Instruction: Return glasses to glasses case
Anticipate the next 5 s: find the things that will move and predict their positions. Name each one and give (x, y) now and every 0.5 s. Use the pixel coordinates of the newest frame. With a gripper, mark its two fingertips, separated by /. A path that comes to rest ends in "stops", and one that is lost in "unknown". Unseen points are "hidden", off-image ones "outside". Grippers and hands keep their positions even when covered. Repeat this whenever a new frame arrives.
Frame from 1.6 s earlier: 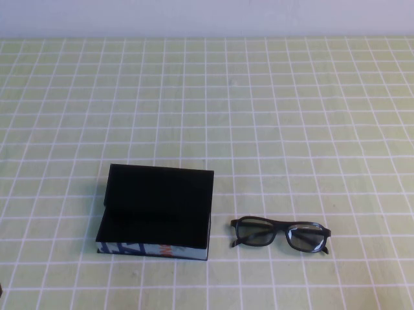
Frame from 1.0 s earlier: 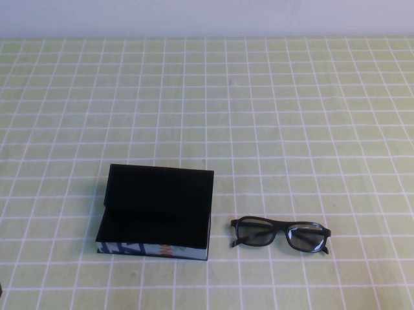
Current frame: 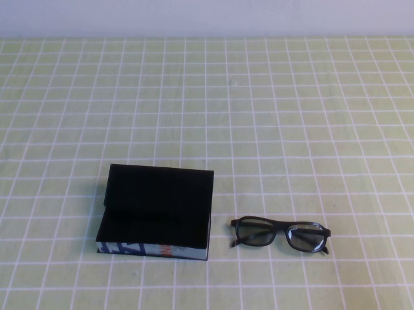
black-framed glasses: (281, 234) (281, 234) (281, 234) (281, 234) (281, 234) (281, 234) (281, 234) (281, 234) (277, 225) (257, 172) (180, 201)
robot's right gripper: outside outside outside outside outside (322, 214)/(322, 214) (284, 233)/(290, 207) (279, 238)/(282, 222) (281, 233)/(281, 231) (256, 175)/(256, 174) (168, 194)/(168, 193)

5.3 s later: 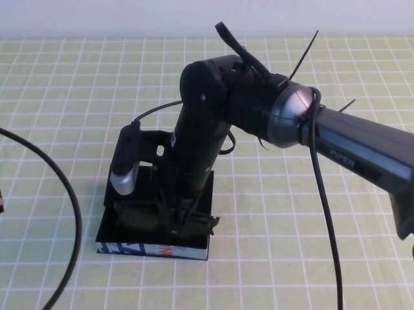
black-framed glasses: (166, 219) (160, 220) (157, 224) (158, 230) (158, 230) (158, 230) (159, 230) (159, 232) (159, 233) hidden hidden
black patterned glasses case: (157, 212) (157, 212) (157, 212) (157, 212) (157, 212) (157, 212) (156, 213) (156, 217) (154, 225) (153, 234) (164, 230)
robot's left gripper: outside outside outside (0, 219)/(0, 219) (87, 239)/(87, 239) (128, 263)/(128, 263) (129, 262)/(129, 262) (129, 261)/(129, 261) (110, 281)/(110, 281) (55, 196)/(55, 196) (24, 208)/(24, 208)
robot's right gripper: (166, 219)/(166, 218) (154, 220)/(154, 219) (153, 224)/(154, 220) (149, 188)/(150, 182) (185, 124)/(185, 124) (191, 153)/(192, 153) (182, 165)/(182, 165) (158, 166)/(158, 166) (141, 195)/(141, 195) (147, 228)/(147, 228) (187, 159)/(187, 159)

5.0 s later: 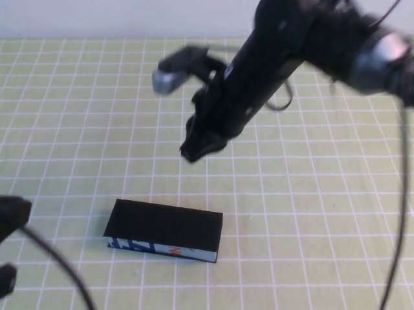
robot's left gripper: (24, 208)/(24, 208) (25, 273)/(25, 273) (30, 270)/(30, 270) (31, 270)/(31, 270) (24, 272)/(24, 272) outside (9, 293)/(9, 293) stops
robot's right gripper: (187, 159)/(187, 159) (336, 7)/(336, 6) outside outside outside outside outside outside outside outside outside

